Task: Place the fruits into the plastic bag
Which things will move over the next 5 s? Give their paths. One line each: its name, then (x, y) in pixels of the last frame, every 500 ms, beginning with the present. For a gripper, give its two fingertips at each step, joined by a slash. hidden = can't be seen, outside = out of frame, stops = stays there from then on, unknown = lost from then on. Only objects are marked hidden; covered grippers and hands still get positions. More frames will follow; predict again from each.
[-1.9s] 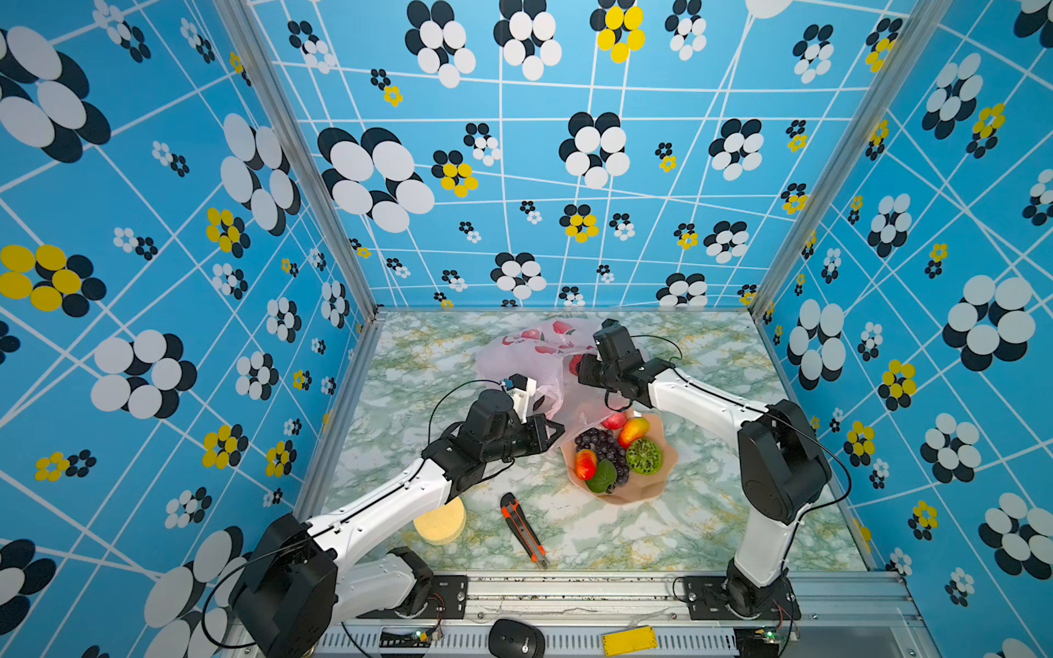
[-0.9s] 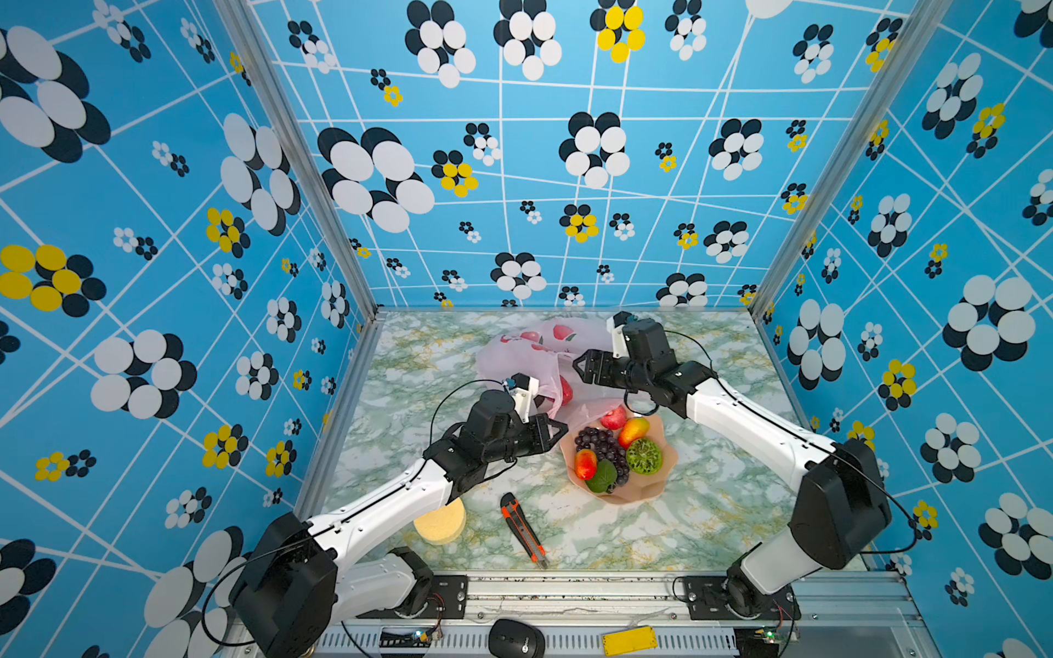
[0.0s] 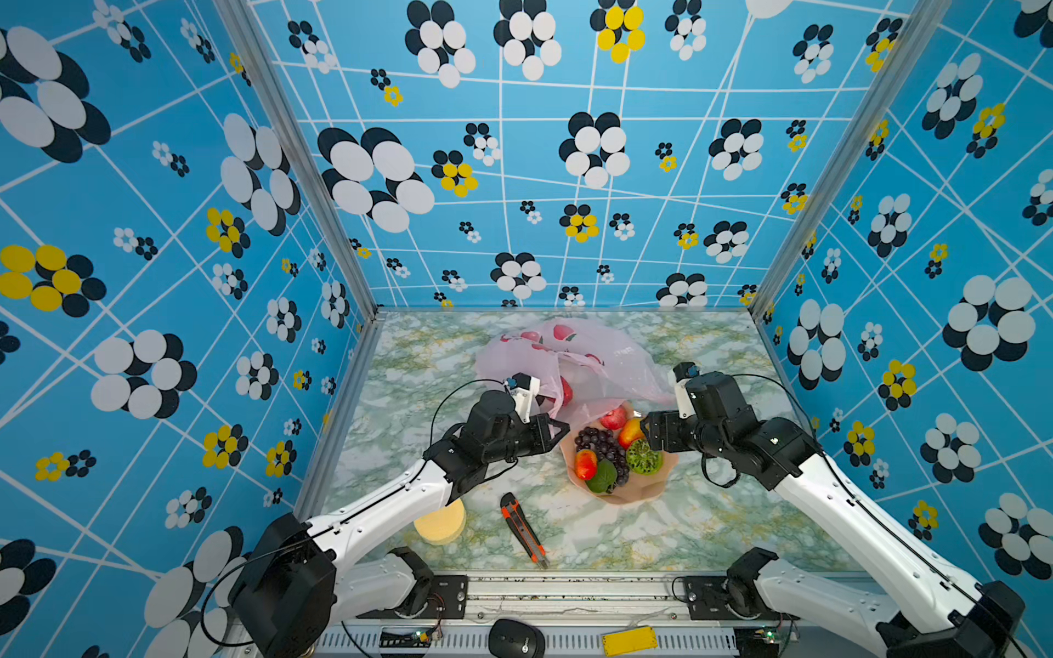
bumpy green fruit: (645, 456) (645, 456) (645, 456) (643, 456) (643, 450) (643, 443) (626, 431) (607, 416) (584, 399) (566, 388) (561, 375)
robot's right gripper: (642, 425)/(679, 423) (634, 451)/(670, 448) (628, 458)/(663, 455) (626, 461)/(660, 457) (630, 459)/(658, 456) (631, 444)/(659, 442) (609, 435)/(633, 439) (595, 417)/(616, 426) (576, 392)/(595, 402) (547, 383)/(566, 392) (538, 375)/(558, 384)

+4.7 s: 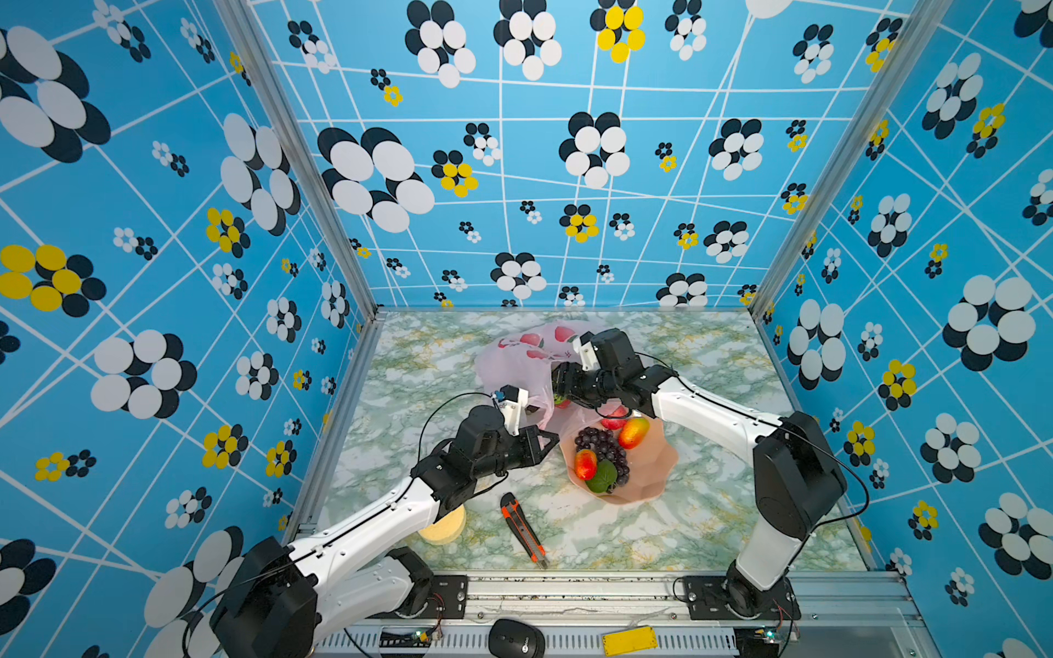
bumpy green fruit: (561, 387) (561, 365) hidden hidden hidden hidden hidden hidden hidden hidden hidden
robot's right gripper: (541, 383)/(560, 393) (537, 360)/(558, 368) (539, 328)/(569, 340) (550, 343)/(580, 354) (568, 351)/(595, 360) (596, 364)/(622, 371) (638, 422)/(677, 429) (629, 449)/(666, 455) (600, 413)/(636, 410) (597, 417)/(630, 410) (600, 419)/(624, 414)

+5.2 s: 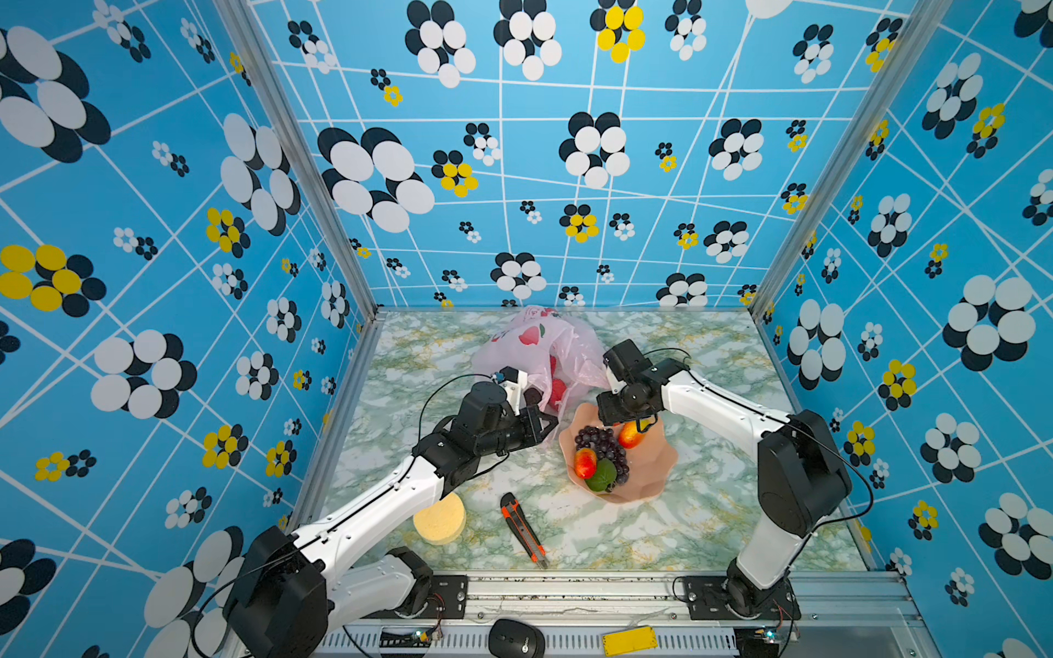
red apple: (612, 415) (632, 431) (643, 387) (605, 347) (576, 338) (562, 352) (550, 362) stops
robot's right gripper: (601, 416)/(624, 411) (618, 432)/(641, 432) (633, 387)/(651, 389) (591, 341)/(608, 345) (562, 343)/(583, 337) (554, 361)/(576, 353) (541, 370)/(561, 362) (529, 368)/(561, 362) (561, 356)/(594, 349) (620, 371)/(657, 369) (636, 400)/(671, 406)

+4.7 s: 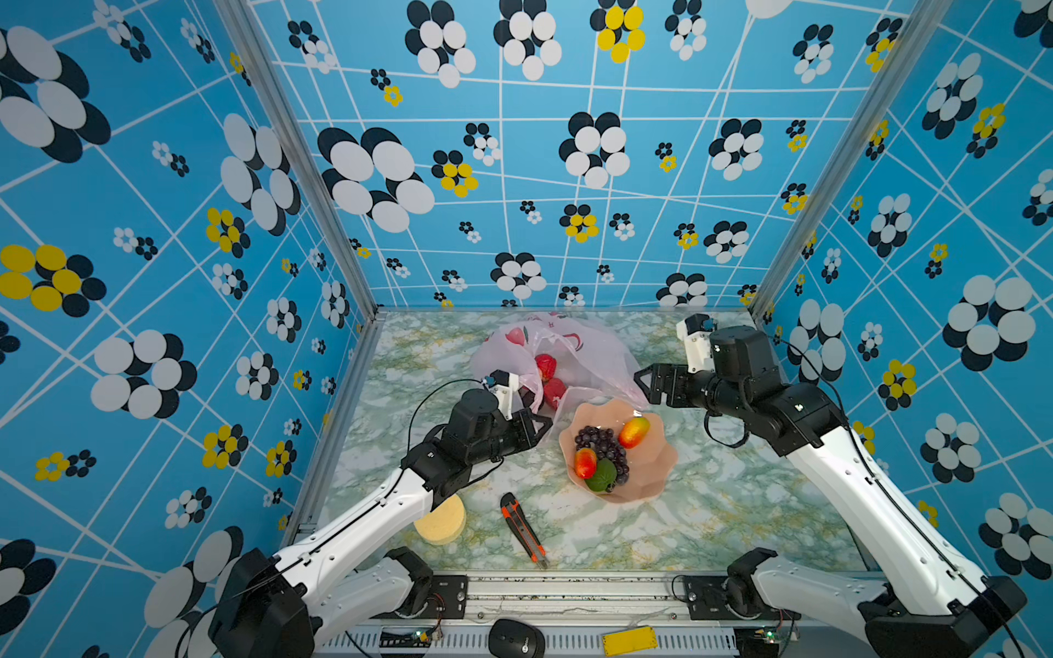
yellow-orange mango: (633, 431) (633, 431) (633, 431) (633, 431) (633, 431) (632, 431) (634, 427) (638, 409) (620, 403) (572, 393) (539, 391)
robot's right gripper: (636, 377)/(673, 378) (631, 411)/(664, 419) (624, 429)/(656, 438) (624, 429)/(657, 439) (625, 430)/(658, 440) (618, 426)/(646, 434) (623, 422)/(641, 428) (629, 404)/(647, 410) (617, 394)/(630, 400) (559, 373)/(571, 379) (518, 370)/(534, 376)

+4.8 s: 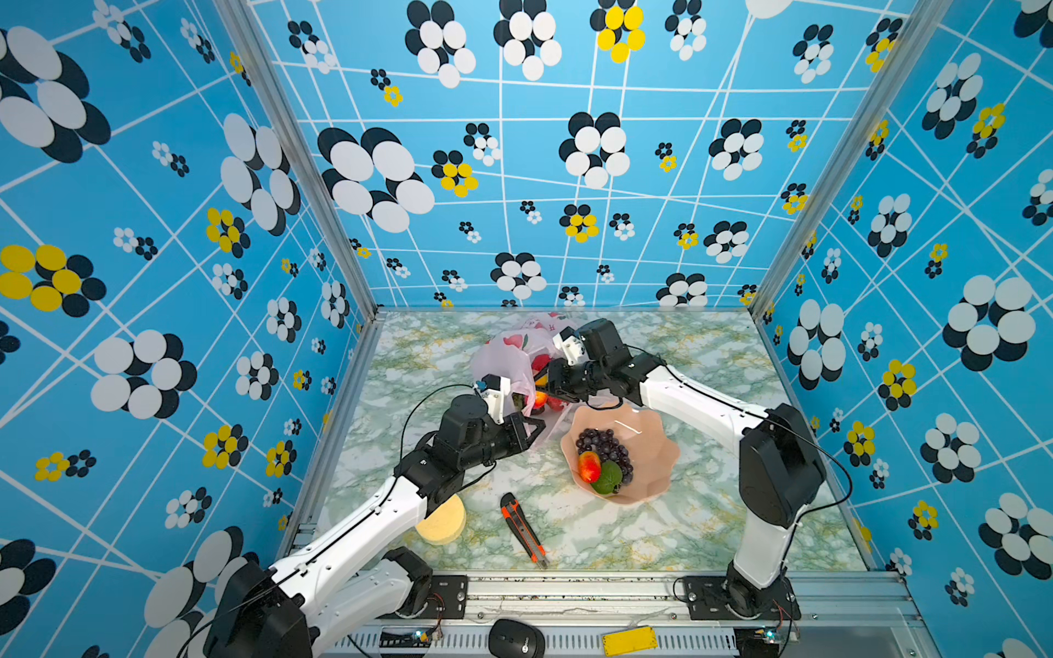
red-orange mango: (589, 467) (589, 467) (589, 467) (589, 467) (589, 467) (589, 467) (589, 467) (589, 467) (591, 467) (594, 464) (598, 444)
robot's right gripper: (528, 384)/(542, 390) (513, 334)/(536, 344) (539, 357)/(563, 366) (581, 389)/(611, 394) (578, 425)/(612, 431) (575, 441)/(606, 445) (577, 461)/(608, 461) (576, 466)/(602, 464) (578, 468)/(604, 465) (582, 464)/(602, 461) (594, 447)/(613, 448)

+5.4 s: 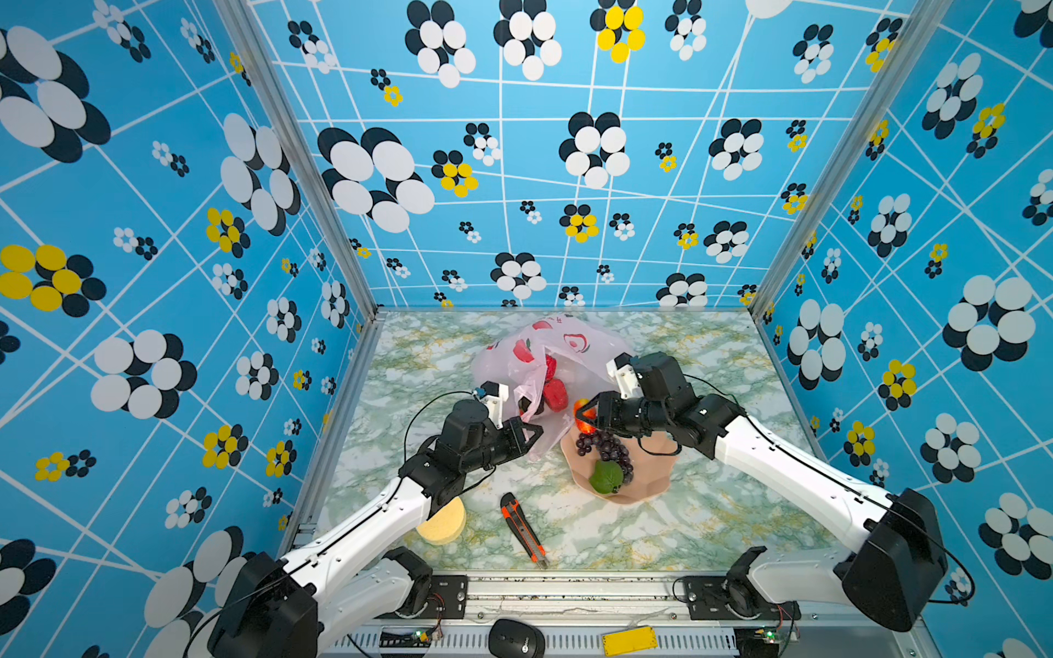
red-orange mango: (586, 416) (542, 404) (524, 400) stops
robot's right gripper: (576, 414)/(591, 419) (525, 365)/(543, 375) (526, 346)/(546, 358) (568, 361)/(590, 364) (598, 382)/(631, 377) (603, 391)/(639, 386) (598, 397)/(634, 393) (587, 425)/(624, 422) (599, 457)/(636, 450) (595, 462)/(628, 452) (598, 459)/(620, 453)

